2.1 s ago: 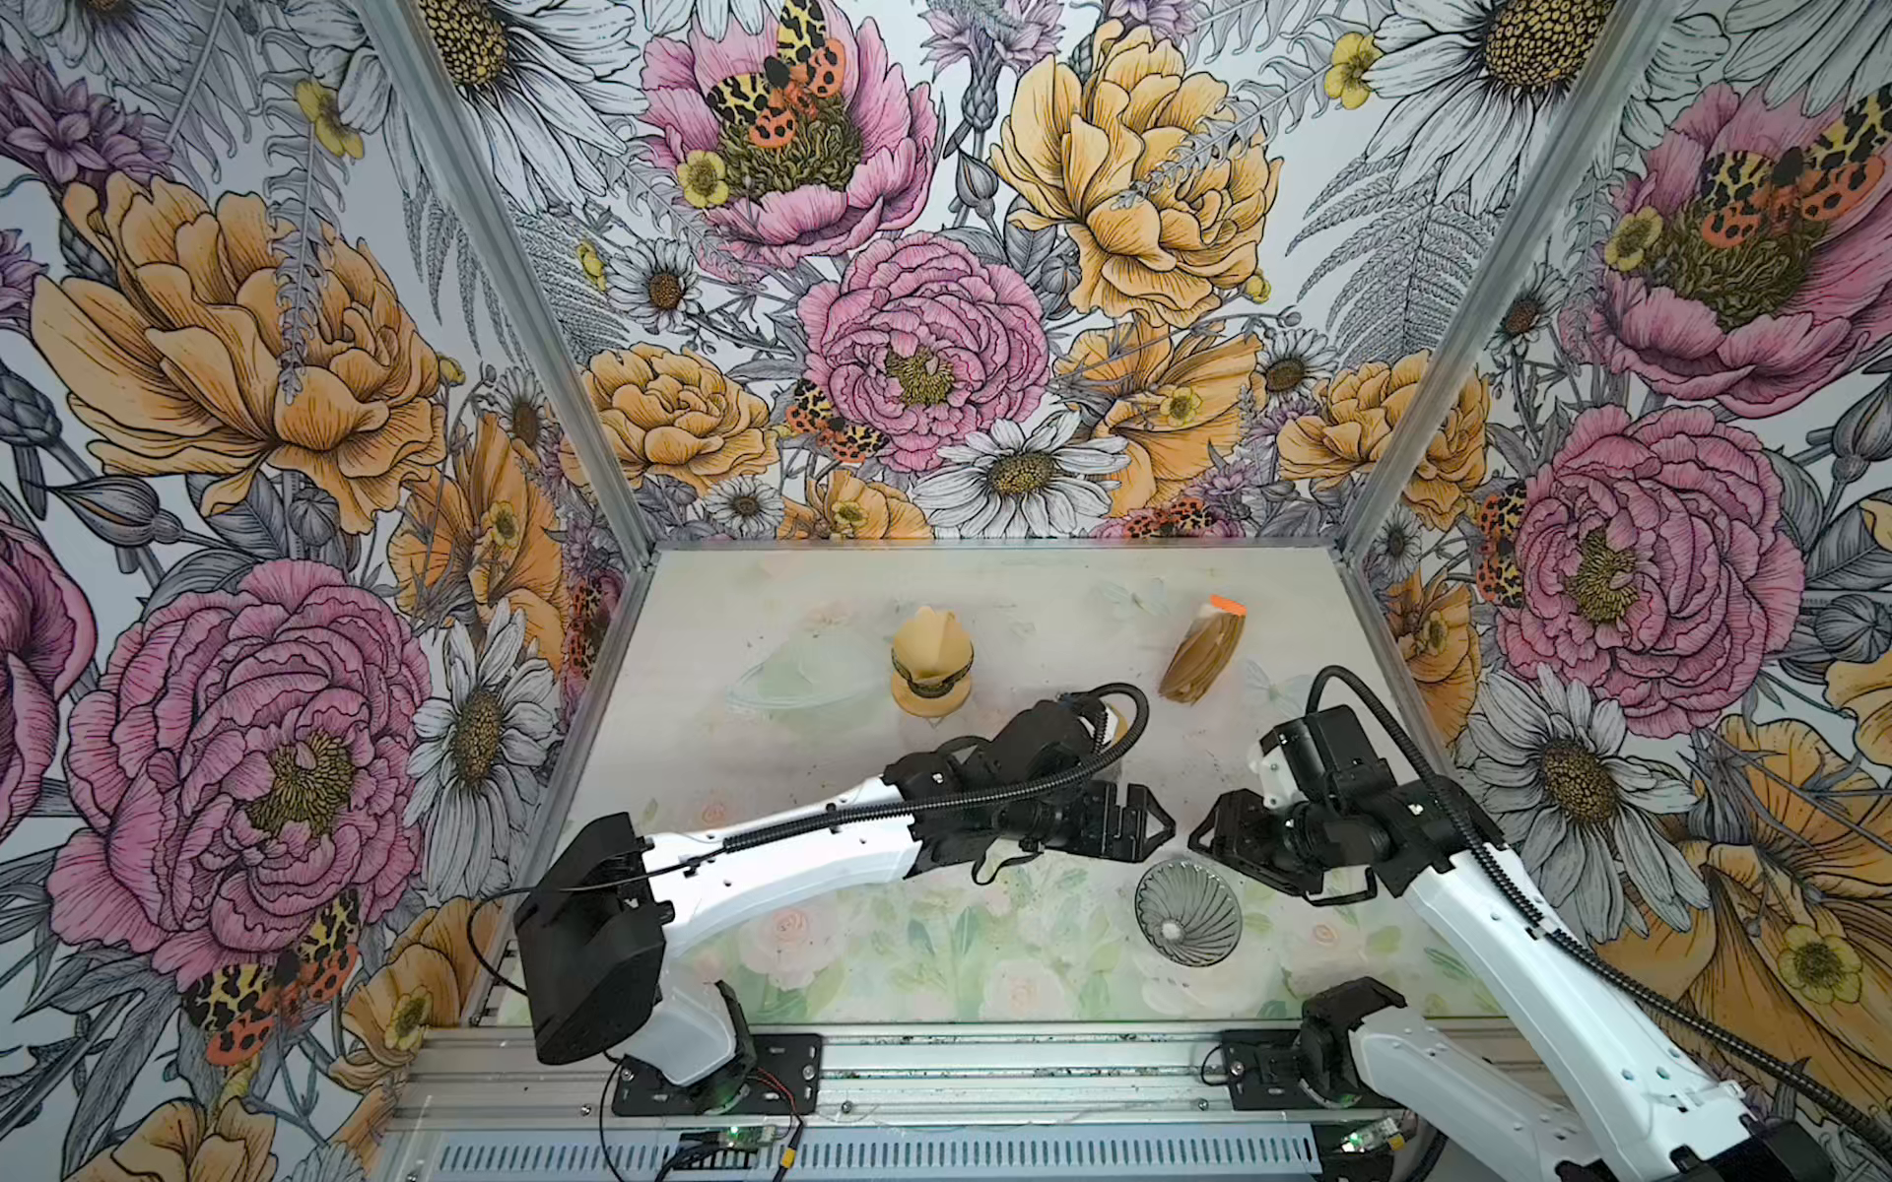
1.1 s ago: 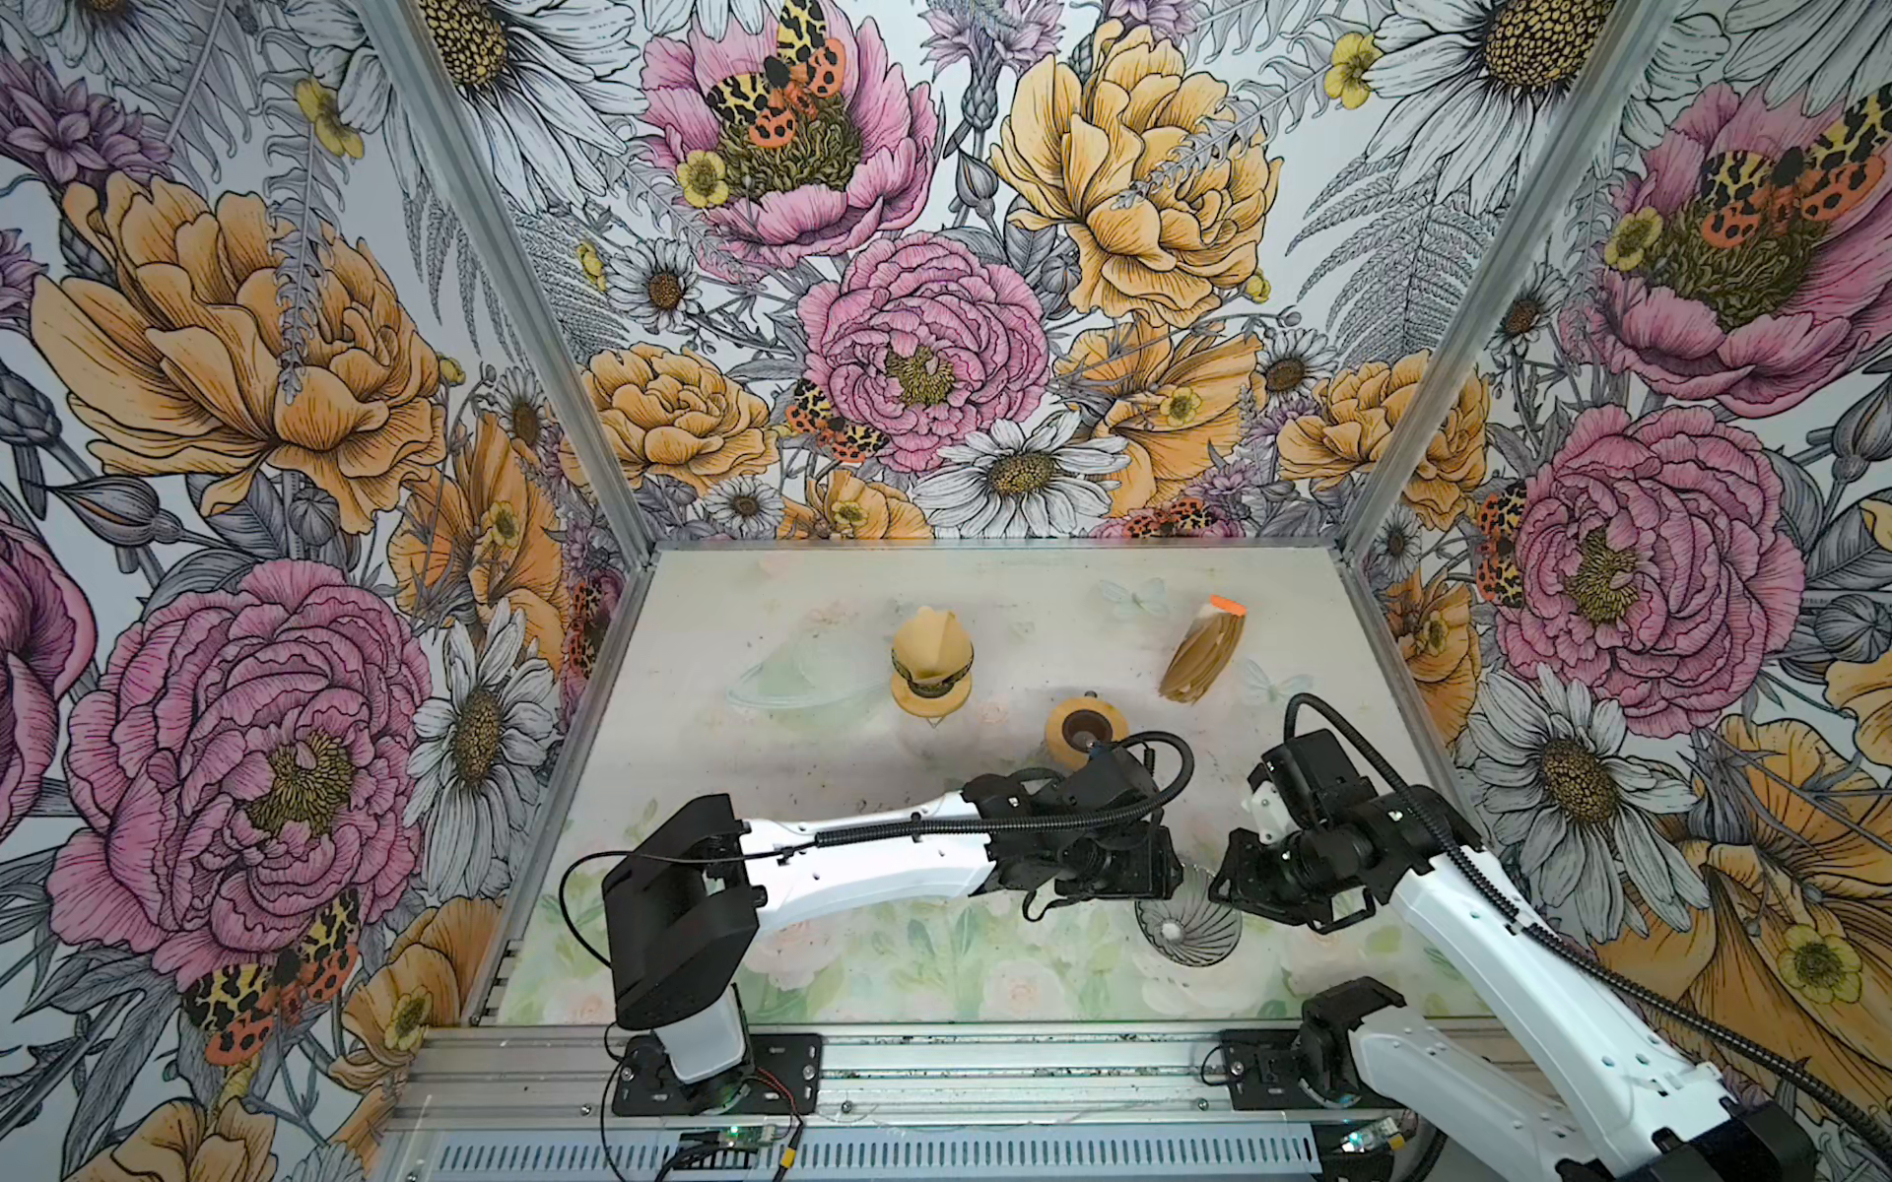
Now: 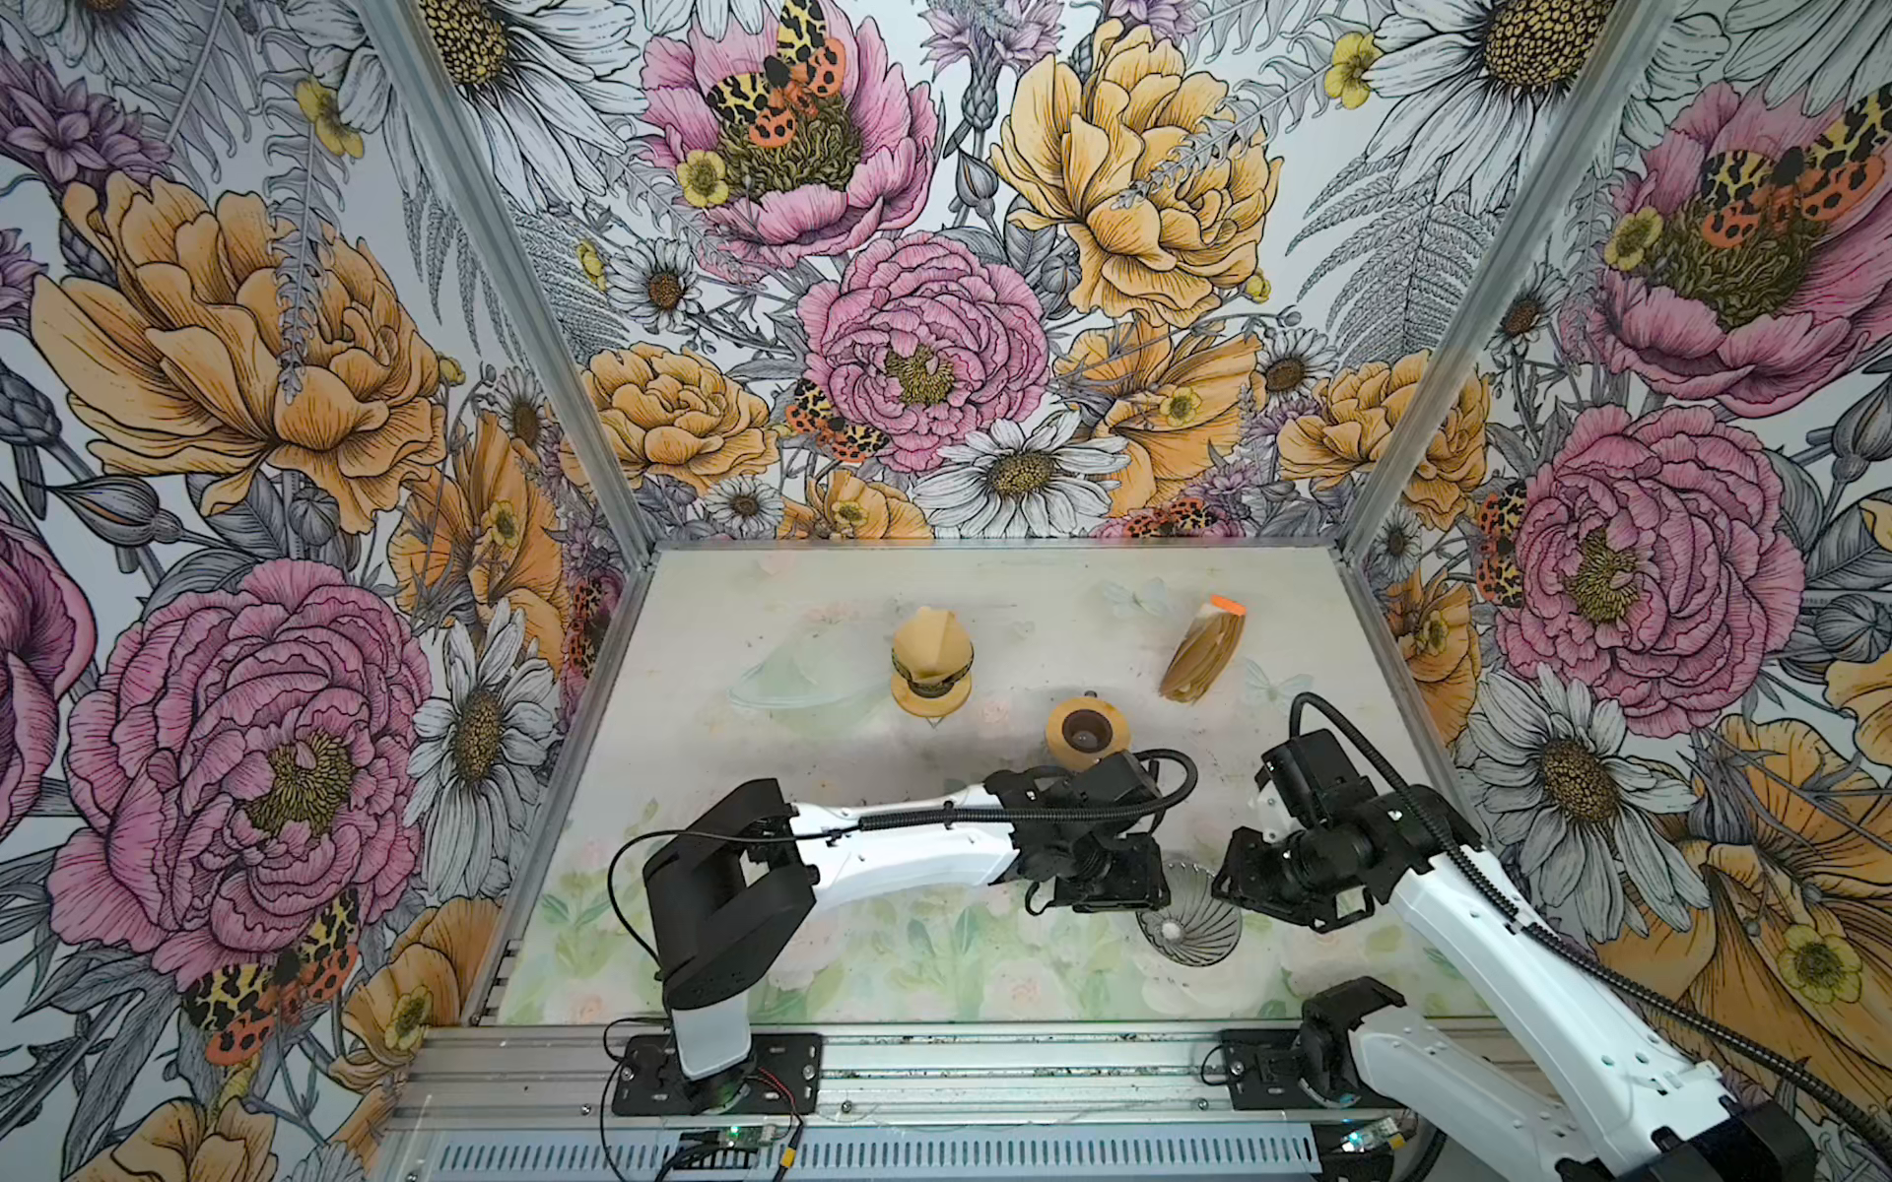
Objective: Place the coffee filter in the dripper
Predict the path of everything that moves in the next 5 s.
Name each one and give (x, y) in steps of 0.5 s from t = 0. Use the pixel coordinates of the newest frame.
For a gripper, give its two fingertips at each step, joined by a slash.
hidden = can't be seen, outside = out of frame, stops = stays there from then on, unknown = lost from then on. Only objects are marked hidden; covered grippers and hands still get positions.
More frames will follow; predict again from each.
ribbed glass dripper: (1188, 910) (1188, 910) (1188, 910) (1184, 884) (1179, 858) (1149, 791) (1093, 688) (1091, 686) (1092, 692) stops
robot's left gripper: (1129, 902)/(1168, 900) (1138, 911)/(1166, 910) (1141, 912)/(1158, 911) (1143, 909)/(1149, 909) (1140, 889)/(1145, 889) (1112, 787)/(1117, 786) (1043, 691)/(1047, 689) (1046, 690)/(1051, 688) (1048, 699)/(1054, 697) stops
robot's right gripper: (1214, 892)/(1244, 901) (1209, 897)/(1240, 907) (1208, 895)/(1241, 905) (1209, 856)/(1245, 868) (1209, 811)/(1245, 825) (1195, 726)/(1233, 740) (1175, 700)/(1230, 717) (1174, 716)/(1232, 735) (1175, 718)/(1233, 740) stops

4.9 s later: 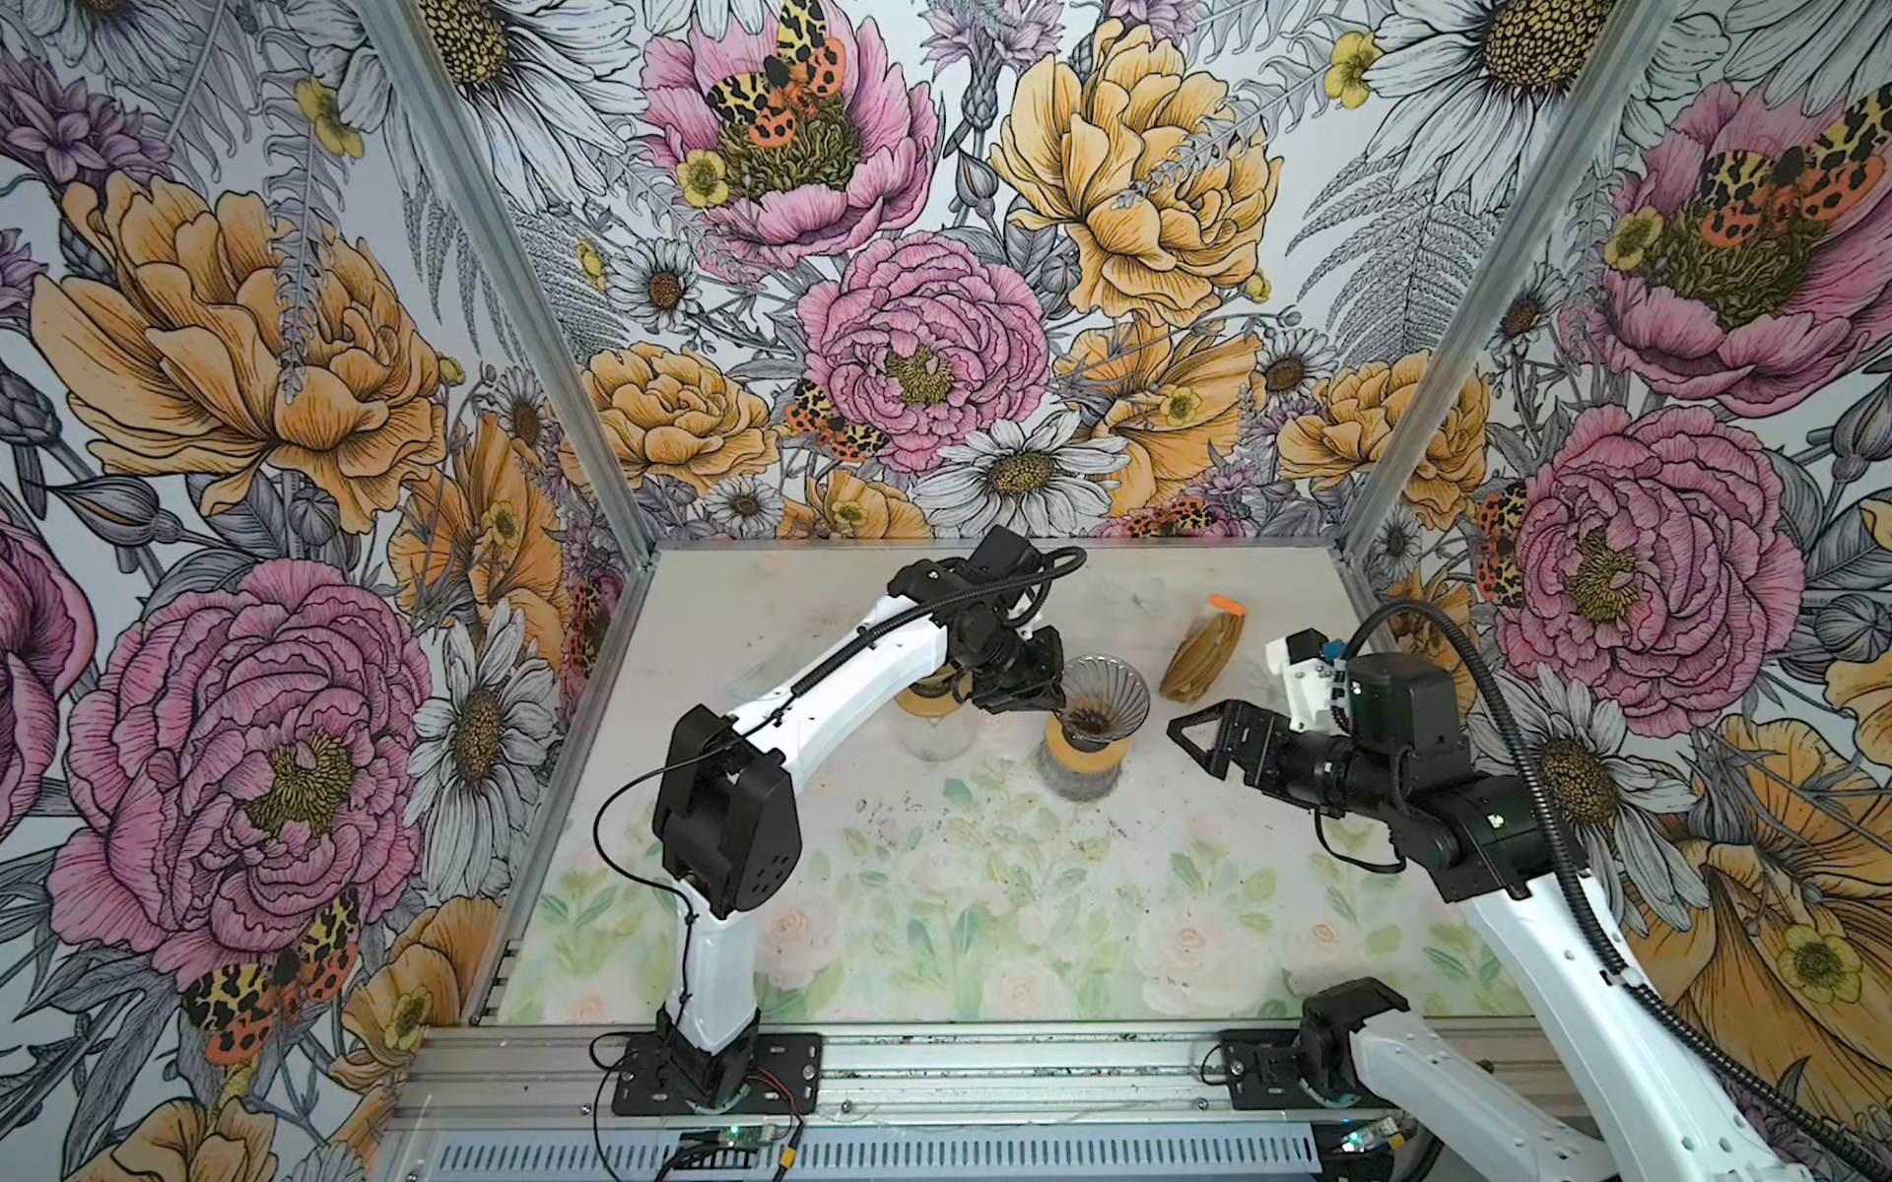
robot's left gripper: (1060, 705)/(1065, 704) (1058, 707)/(1063, 705) (1057, 710)/(1063, 709) (1055, 712)/(1064, 709) (1044, 718)/(1069, 710) (1042, 682)/(1080, 674) (1015, 684)/(1085, 679) (1013, 690)/(1077, 671) (1025, 701)/(1069, 680) (1041, 701)/(1068, 688) (1036, 713)/(1059, 703)
robot's right gripper: (1171, 728)/(1230, 751) (1172, 733)/(1230, 756) (1171, 734)/(1230, 757) (1171, 734)/(1230, 757) (1169, 734)/(1229, 757) (1189, 704)/(1253, 735) (1199, 681)/(1253, 703) (1144, 700)/(1169, 709) (1138, 708)/(1156, 716) stops

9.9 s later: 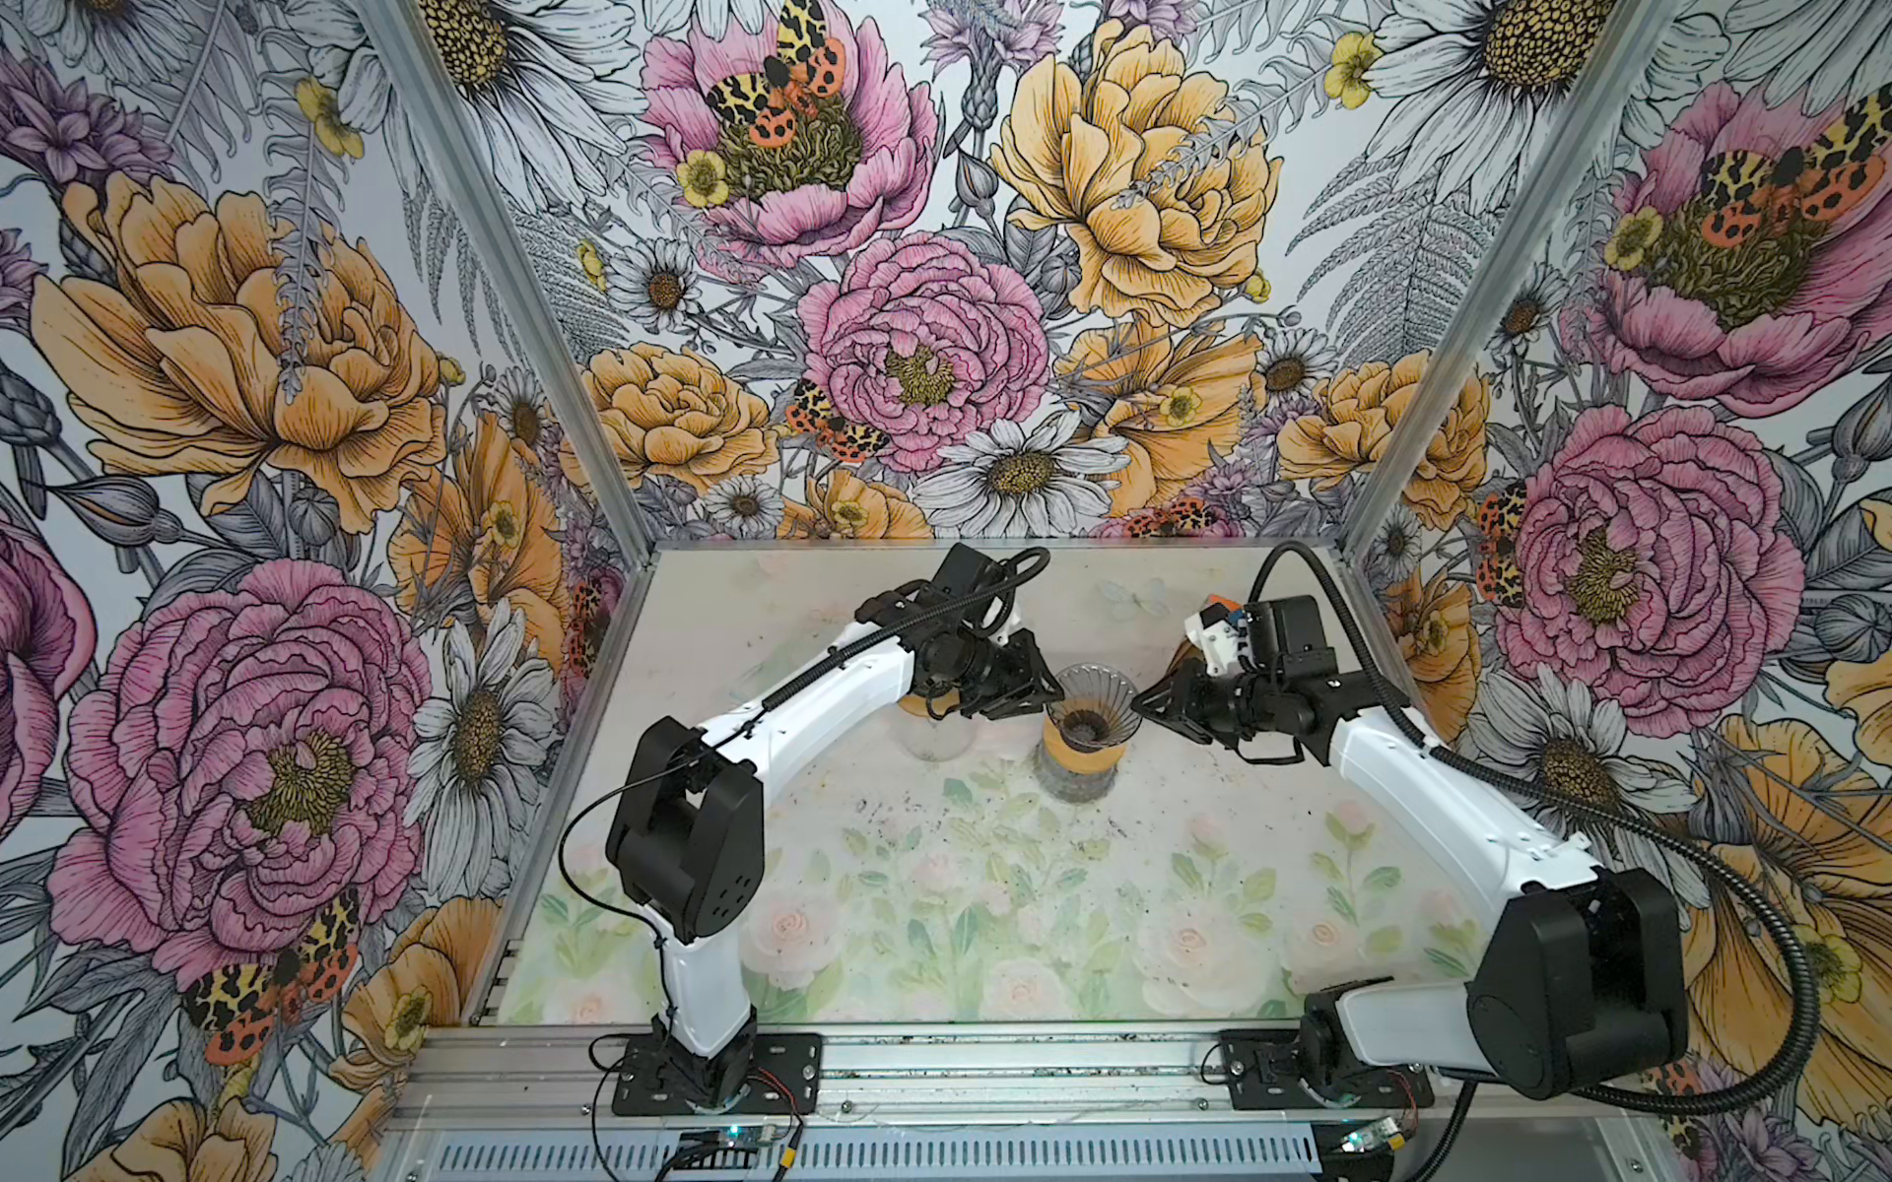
robot's left gripper: (1043, 705)/(1063, 695) (1026, 694)/(1054, 684) (1027, 689)/(1066, 689) (1017, 666)/(1082, 670) (1021, 663)/(1085, 669) (1024, 663)/(1088, 670) (1025, 665)/(1090, 671) (1019, 665)/(1083, 670) stops
robot's right gripper: (1133, 704)/(1143, 710) (1156, 688)/(1173, 698) (1200, 650)/(1219, 658) (1204, 635)/(1216, 640) (1210, 625)/(1226, 633) (1203, 623)/(1219, 631) stops

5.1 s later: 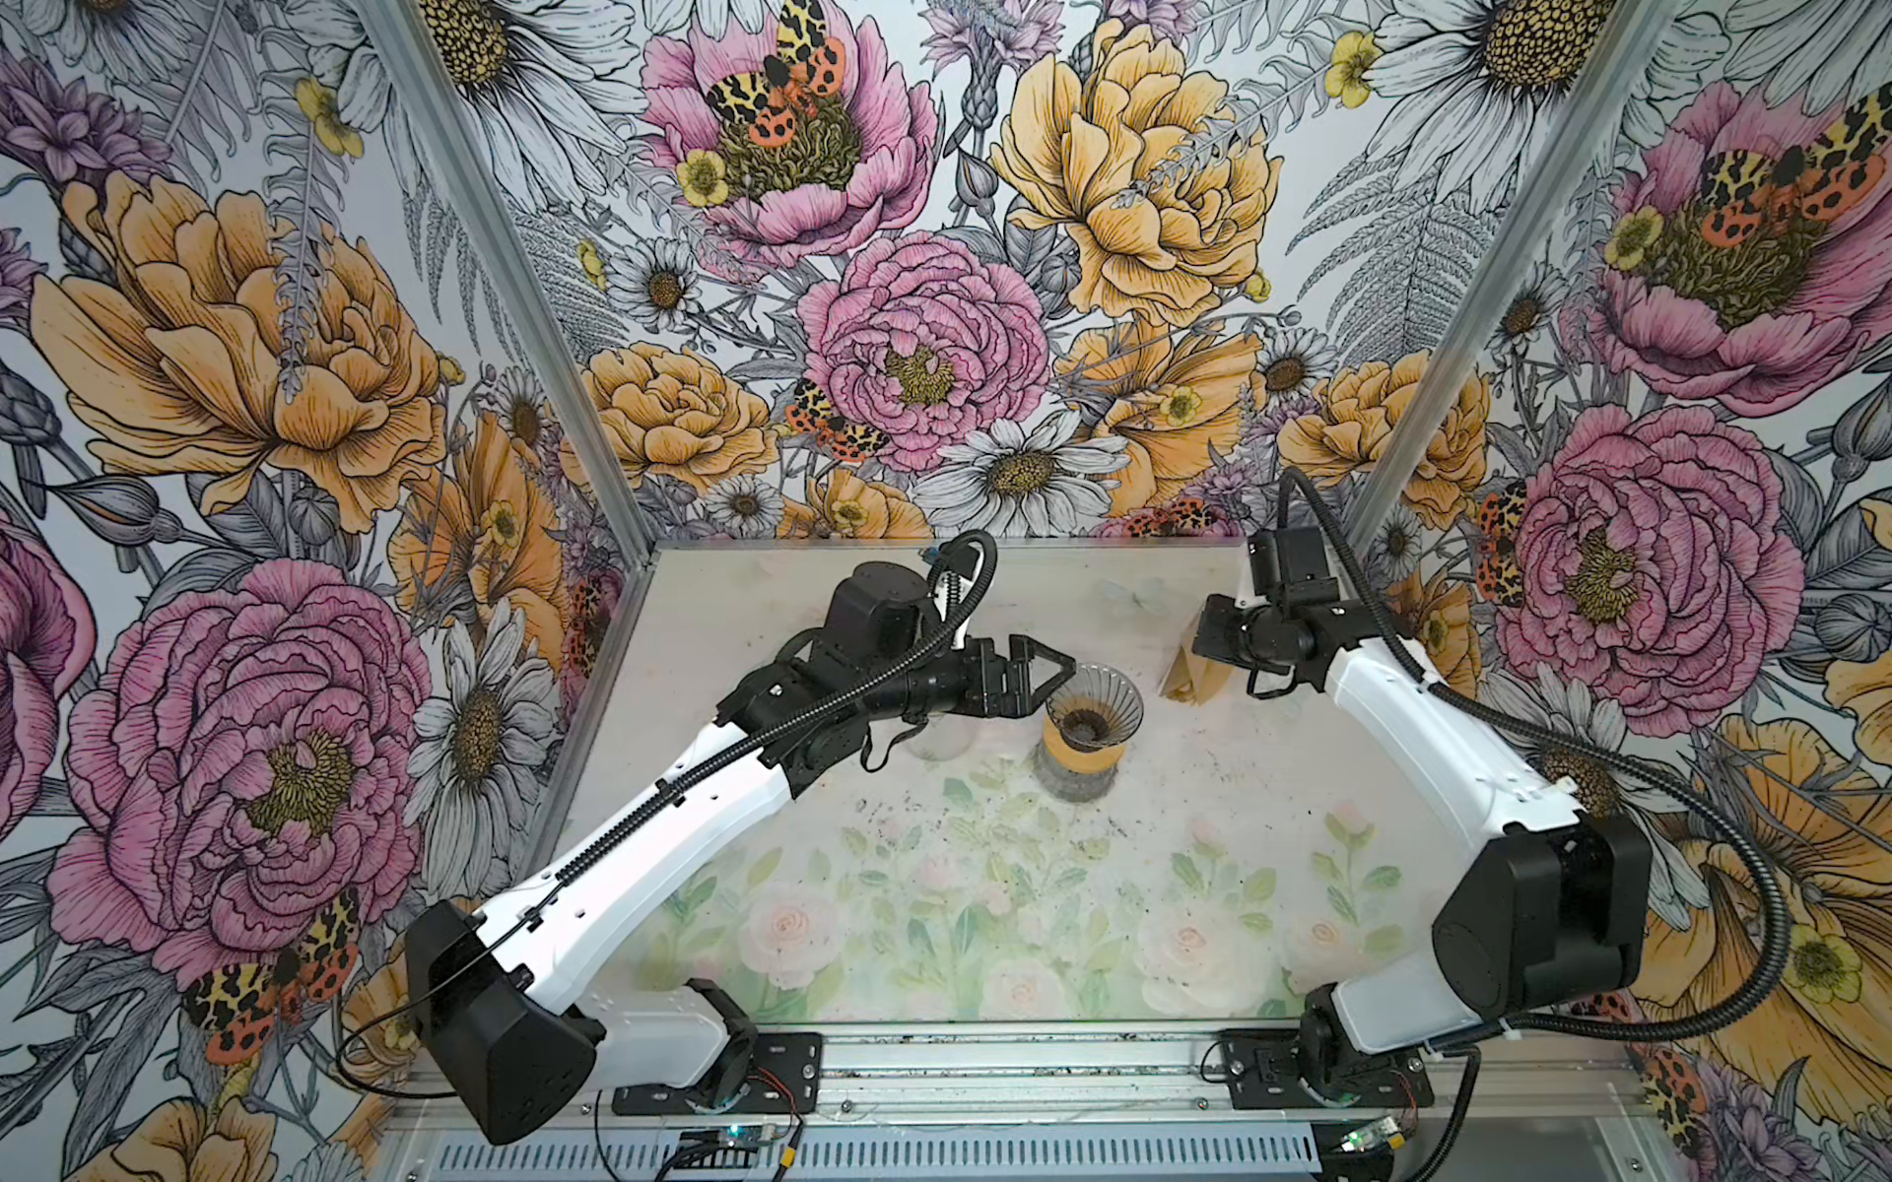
brown paper coffee filter: (1203, 650) (1206, 656) (1129, 680) (1111, 687) (1092, 694) stops
robot's left gripper: (1008, 665)/(1072, 667) (999, 665)/(1062, 663) (988, 668)/(1051, 667) (980, 670)/(1042, 667) (979, 677)/(1041, 673) (987, 724)/(1057, 708) (1003, 736)/(1076, 710) (1009, 733)/(1083, 708) (1004, 731)/(1080, 712) stops
robot's right gripper: (1210, 635)/(1212, 636) (1209, 639)/(1211, 640) (1125, 660)/(1127, 660) (1097, 679)/(1112, 677) (1093, 667)/(1110, 666) (1094, 701)/(1151, 693) (1092, 681)/(1150, 673) (1098, 697)/(1155, 689) (1109, 693)/(1166, 689) stops

